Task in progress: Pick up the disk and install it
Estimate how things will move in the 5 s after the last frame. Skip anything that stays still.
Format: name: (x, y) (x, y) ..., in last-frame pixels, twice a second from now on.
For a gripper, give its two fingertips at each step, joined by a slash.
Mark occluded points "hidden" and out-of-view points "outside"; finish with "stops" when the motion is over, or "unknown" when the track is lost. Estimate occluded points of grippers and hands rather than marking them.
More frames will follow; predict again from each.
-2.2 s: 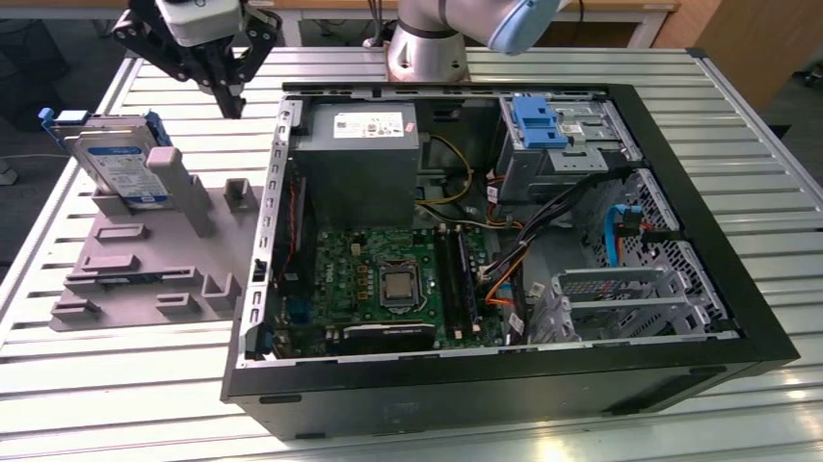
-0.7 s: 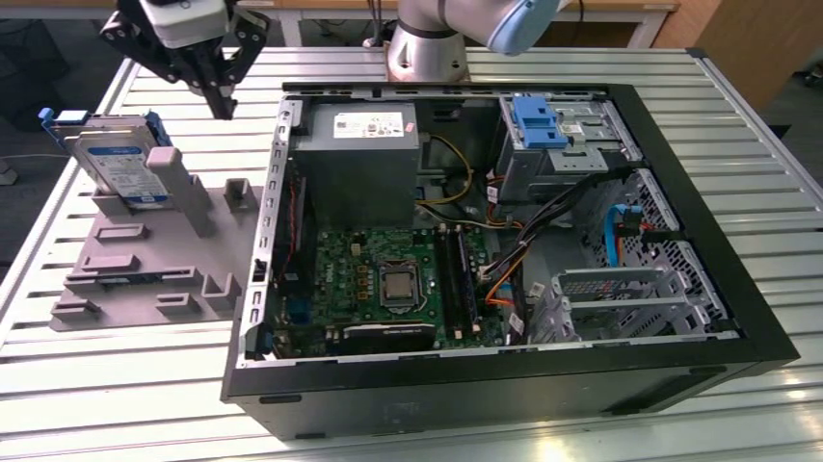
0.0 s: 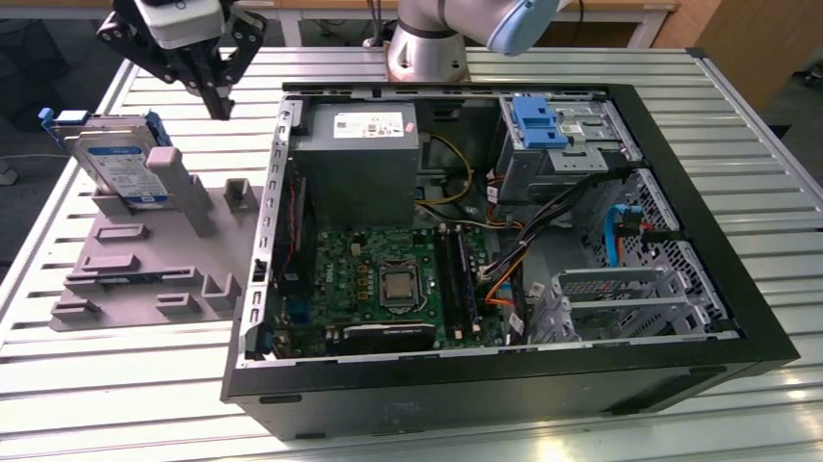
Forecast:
black robot gripper: (216, 119)/(225, 119) (213, 119)/(222, 119) (208, 119)/(217, 119) (201, 119)/(210, 119) (180, 116)/(189, 116) (166, 113)/(175, 113) (151, 112)/(160, 112) (134, 112)/(143, 112) (113, 112)/(122, 112) (97, 111)/(106, 111) (86, 110)/(95, 110)

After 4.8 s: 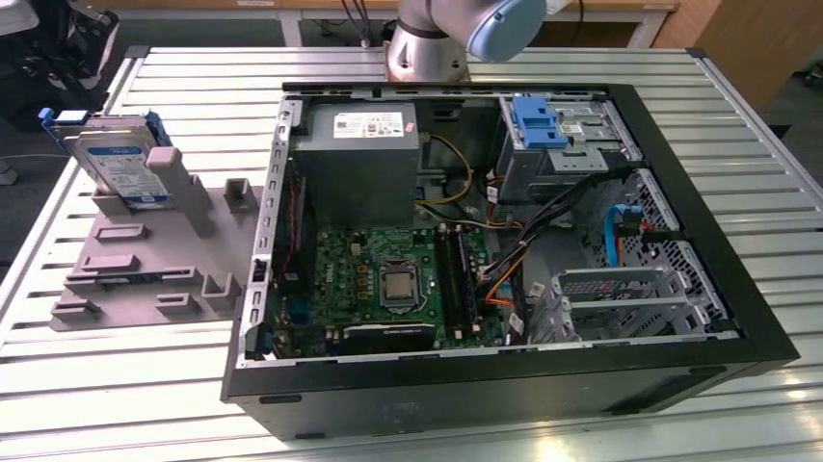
black robot gripper: (87, 110)/(96, 110) (84, 109)/(93, 109) (75, 108)/(84, 108) (62, 107)/(71, 107) stops

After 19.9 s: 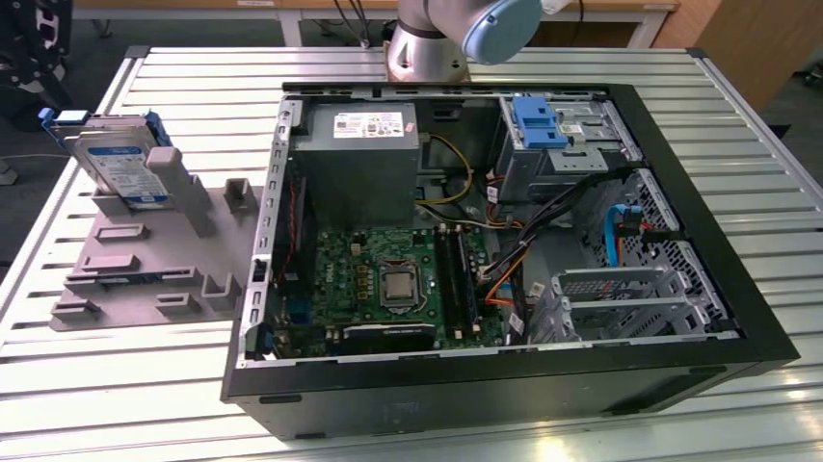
black robot gripper: (60, 108)/(68, 104) (60, 108)/(68, 103) (60, 108)/(67, 103) (60, 108)/(67, 103) (60, 108)/(67, 103) (58, 111)/(68, 100) (54, 116)/(71, 97) (49, 124)/(75, 92) stops

